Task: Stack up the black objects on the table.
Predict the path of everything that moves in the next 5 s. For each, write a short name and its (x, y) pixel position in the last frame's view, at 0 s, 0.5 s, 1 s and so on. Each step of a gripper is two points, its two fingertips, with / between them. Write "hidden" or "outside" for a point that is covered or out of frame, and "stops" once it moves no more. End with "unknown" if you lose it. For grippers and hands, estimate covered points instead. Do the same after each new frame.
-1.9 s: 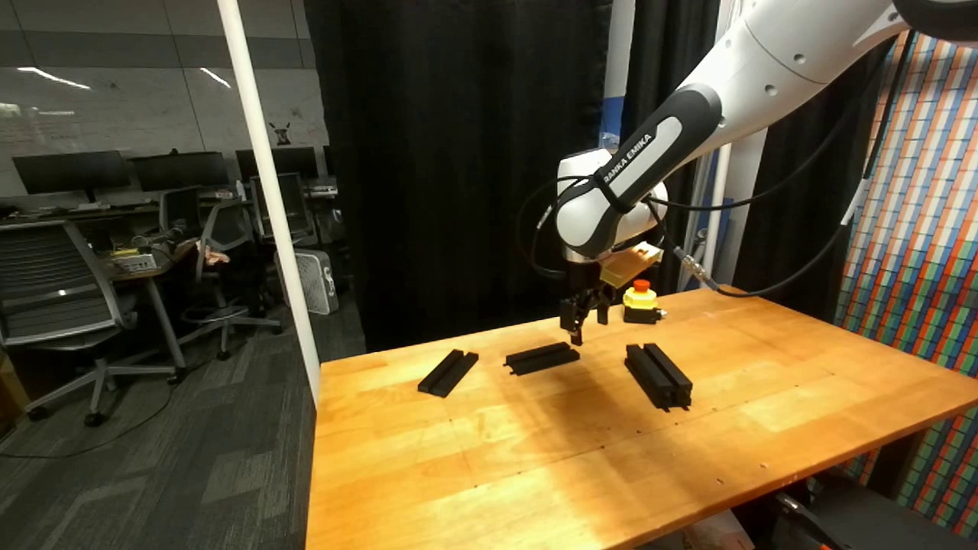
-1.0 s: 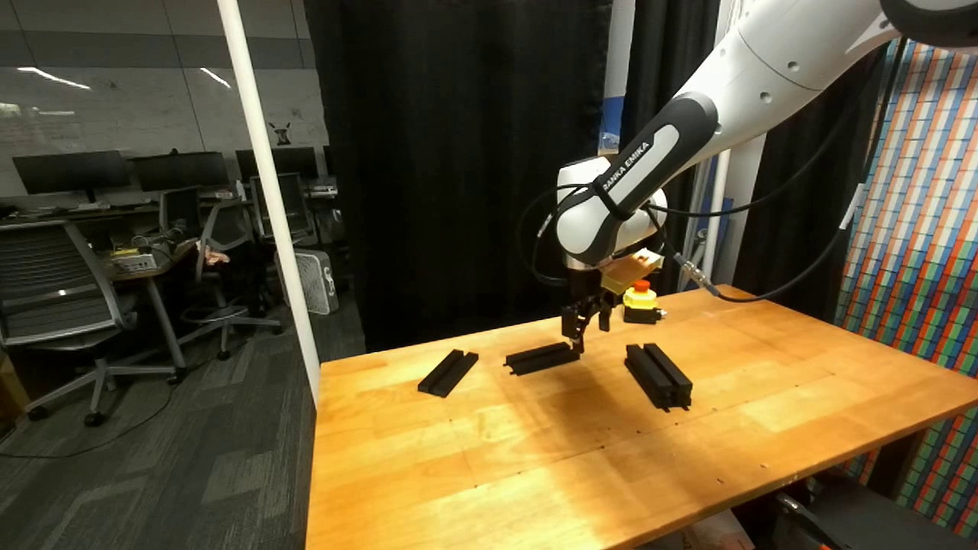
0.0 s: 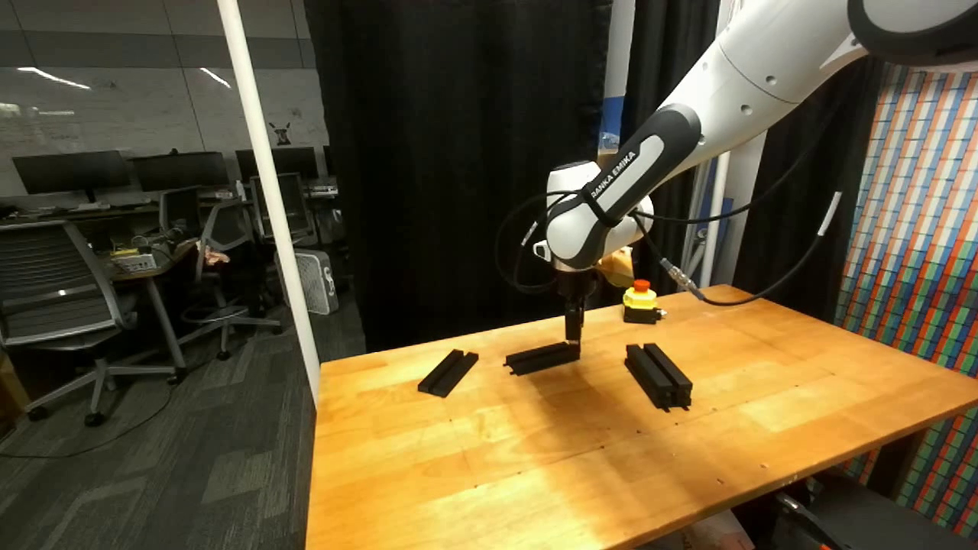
black grooved rail: (542, 359) (542, 359) (542, 359) (542, 359) (542, 359) (542, 358) (548, 348) (567, 332) (590, 327) (612, 331) (629, 341)
gripper: (579, 327)/(576, 351) (557, 325)/(560, 349) (546, 335)/(553, 358) (540, 341)/(549, 363) (537, 347)/(546, 368) (536, 350)/(543, 366) (549, 348)/(550, 361) (572, 325)/(563, 335) (601, 327)/(582, 336) (621, 329)/(595, 334) (640, 336)/(611, 341)

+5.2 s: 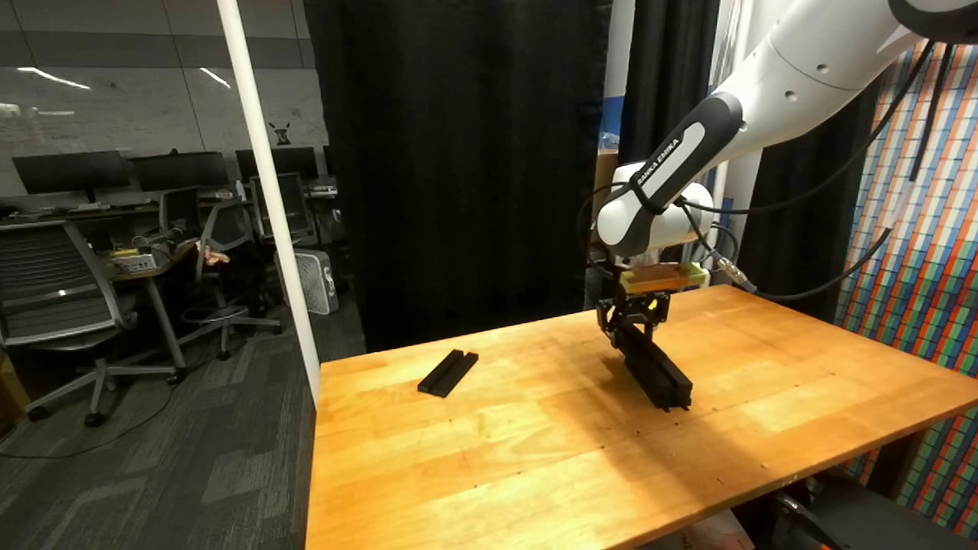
black grooved rail: (636, 345) (647, 354) (653, 361) stops
gripper: (647, 341)/(617, 346) (660, 352)/(630, 357) (667, 357)/(636, 362) (668, 359)/(636, 363) (671, 358)/(636, 363) (676, 354)/(633, 360) (649, 329)/(608, 338) (599, 318)/(558, 326) (544, 342)/(501, 341) (503, 357)/(462, 348) (482, 359)/(443, 347)

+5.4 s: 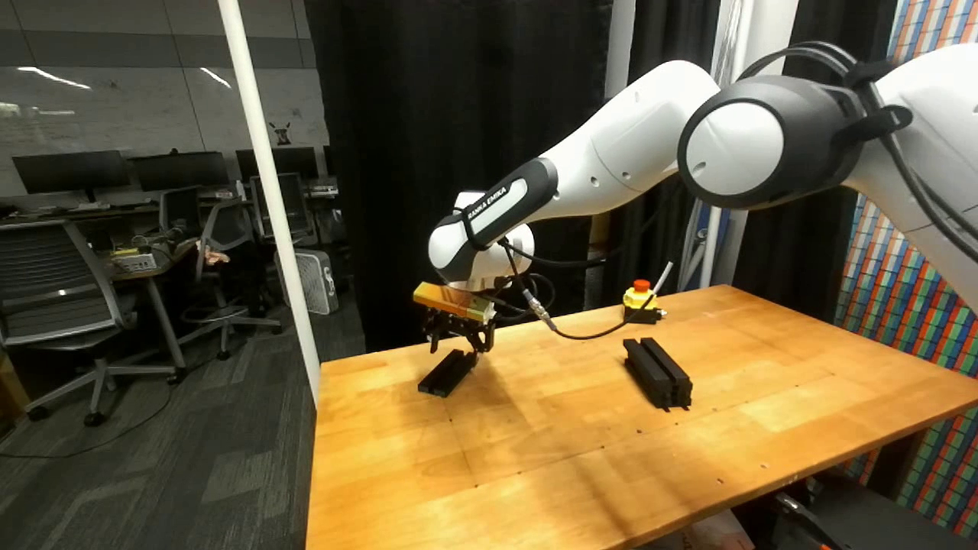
black grooved rail: (448, 373) (448, 373) (452, 373) (481, 365) (509, 357) (554, 337) (591, 333) (615, 336) (637, 339) (646, 347) (652, 353)
gripper: (474, 364)/(436, 352) (473, 375)/(436, 365) (473, 375)/(444, 370) (489, 369)/(461, 367) (526, 354)/(497, 356) (567, 336)/(538, 339) (602, 331)/(573, 334) (627, 330)/(597, 334) (650, 335)/(620, 339) (658, 342)/(628, 345) (664, 348)/(633, 352)

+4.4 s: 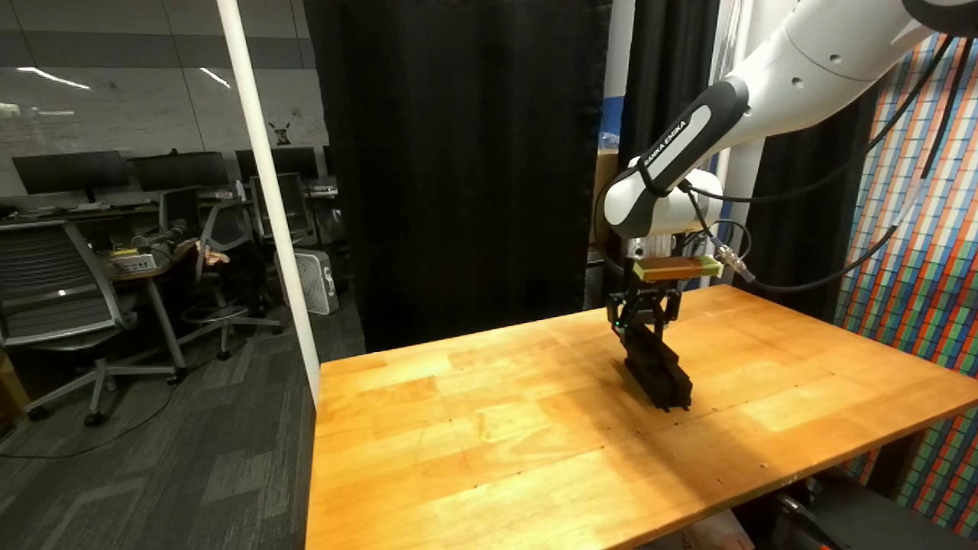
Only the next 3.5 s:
gripper: (657, 340)/(627, 344) (663, 348)/(633, 351) (666, 351)/(635, 354) (667, 352)/(636, 355) (672, 349)/(630, 352) (701, 325)/(660, 337) (730, 324)/(684, 339) (764, 305)/(711, 317)

